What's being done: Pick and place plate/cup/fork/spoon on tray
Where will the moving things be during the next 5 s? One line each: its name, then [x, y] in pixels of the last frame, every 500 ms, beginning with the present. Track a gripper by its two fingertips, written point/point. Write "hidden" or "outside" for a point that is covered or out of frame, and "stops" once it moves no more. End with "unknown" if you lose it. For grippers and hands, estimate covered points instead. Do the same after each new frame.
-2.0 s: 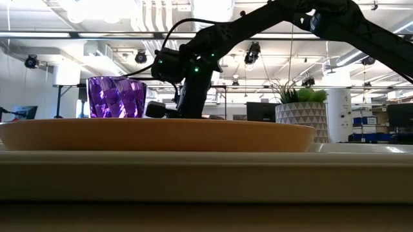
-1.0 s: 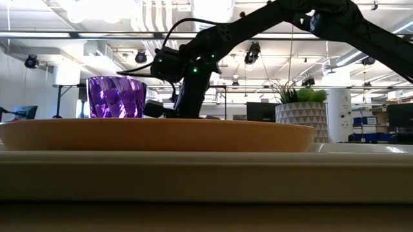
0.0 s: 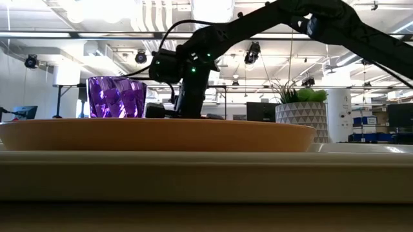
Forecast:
spoon with orange-brown handle: hidden hidden hidden hidden hidden hidden [201, 73] [247, 40] [336, 48] [367, 97] [365, 149]
robot's right gripper: [176, 160]/[177, 160] [178, 139]/[178, 139] [170, 138]/[175, 139] [172, 145]/[180, 146] [171, 157]/[180, 159] [178, 156]/[178, 156] [204, 83]/[205, 83] [234, 81]/[234, 81] [308, 106]/[308, 106] [327, 150]/[327, 150] [321, 186]/[321, 186]

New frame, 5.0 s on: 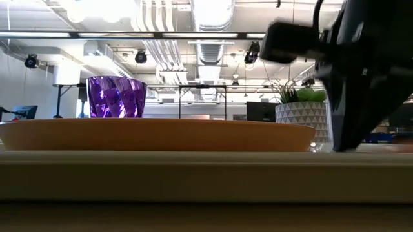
robot's right gripper: [321, 186]/[321, 186] [311, 195]/[311, 195] [288, 162]/[289, 162] [217, 119]/[228, 123] [203, 139]/[213, 143] [190, 154]/[200, 156] [205, 129]/[215, 130] [200, 157]/[210, 156] [202, 158]/[211, 158] [203, 155]/[212, 155] [203, 152]/[212, 152]

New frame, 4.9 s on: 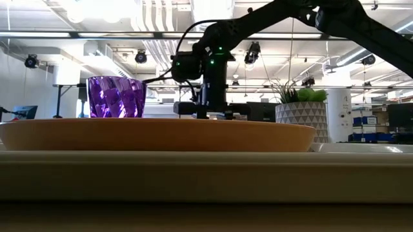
fork with orange-brown handle: hidden hidden hidden [256, 56] [332, 79] [365, 119] [364, 145] [362, 153] stops
robot's right gripper: [202, 150]/[211, 150] [207, 161]/[216, 160] [218, 145]/[218, 145] [247, 77]/[248, 77] [319, 110]/[320, 110] [338, 150]/[338, 150] [344, 192]/[344, 192] [338, 187]/[340, 188] [336, 181]/[341, 182] [243, 44]/[243, 44] [212, 83]/[212, 83]

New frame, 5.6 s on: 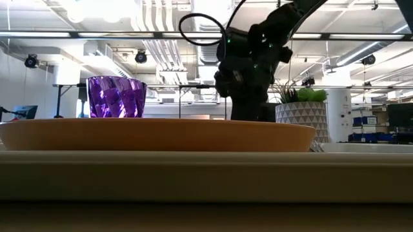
fork with orange-brown handle: [361, 153] [348, 151] [335, 149] [322, 147] [312, 147] [309, 147] [309, 147] [309, 147] [309, 147] [310, 147] [319, 147]
beige tray: [206, 173] [207, 169] [207, 164] [207, 160] [201, 160] [198, 160] [198, 160] [198, 160] [198, 160] [199, 160] [204, 160]
orange plate: [157, 136] [170, 137] [183, 137] [191, 138] [177, 138] [172, 138] [172, 138] [172, 138] [172, 138] [173, 138] [185, 138]
purple faceted cup: [117, 108] [124, 110] [131, 112] [134, 114] [124, 113] [123, 113] [123, 113] [123, 113] [123, 113] [124, 113] [138, 115]
robot's left gripper: outside outside outside outside outside outside [74, 63]/[77, 63] [57, 110]/[57, 110] [58, 137]/[58, 137] [68, 150]/[68, 150] [94, 141]/[94, 141]
robot's right gripper: [222, 144]/[222, 144] [211, 163]/[211, 163] [212, 158]/[212, 158] [211, 156]/[211, 156] [196, 167]/[196, 167] [197, 136]/[197, 136] [198, 89]/[198, 89] [223, 6]/[223, 6] [222, 7]/[222, 7] [222, 3]/[222, 3] outside

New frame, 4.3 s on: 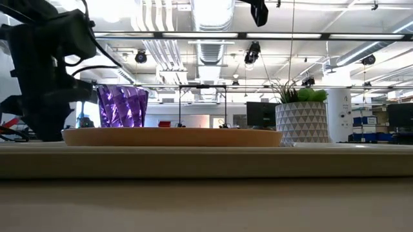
fork with orange-brown handle: [309, 147] [313, 147] [324, 147] stops
beige tray: [198, 160] [201, 160] [208, 160] stops
orange plate: [172, 138] [177, 138] [192, 138] stops
purple faceted cup: [123, 113] [129, 114] [146, 115] stops
robot's left gripper: [59, 145]/[59, 145] [75, 151]/[75, 151] [93, 141]/[93, 141] [130, 25]/[130, 25] outside outside outside outside outside [71, 5]/[71, 5] [92, 35]/[92, 35]
robot's right gripper: [222, 5]/[222, 5] outside outside outside outside outside outside outside outside [358, 21]/[357, 21] [342, 60]/[342, 60]

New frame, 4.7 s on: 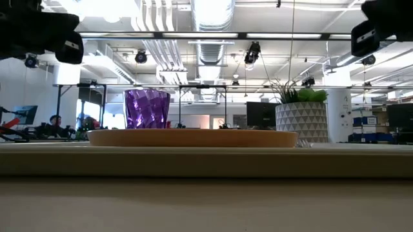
robot's left gripper: [75, 19]/[75, 19] [91, 38]/[91, 38] [88, 35]/[88, 35] [95, 31]/[95, 31] [92, 34]/[92, 34] [93, 37]/[93, 37] [95, 43]/[95, 43] stops
robot's right gripper: [354, 38]/[354, 38] [353, 67]/[353, 67] [358, 76]/[358, 76] [336, 66]/[335, 66] [336, 74]/[336, 74] [336, 77]/[336, 77] [335, 82]/[335, 82] stops

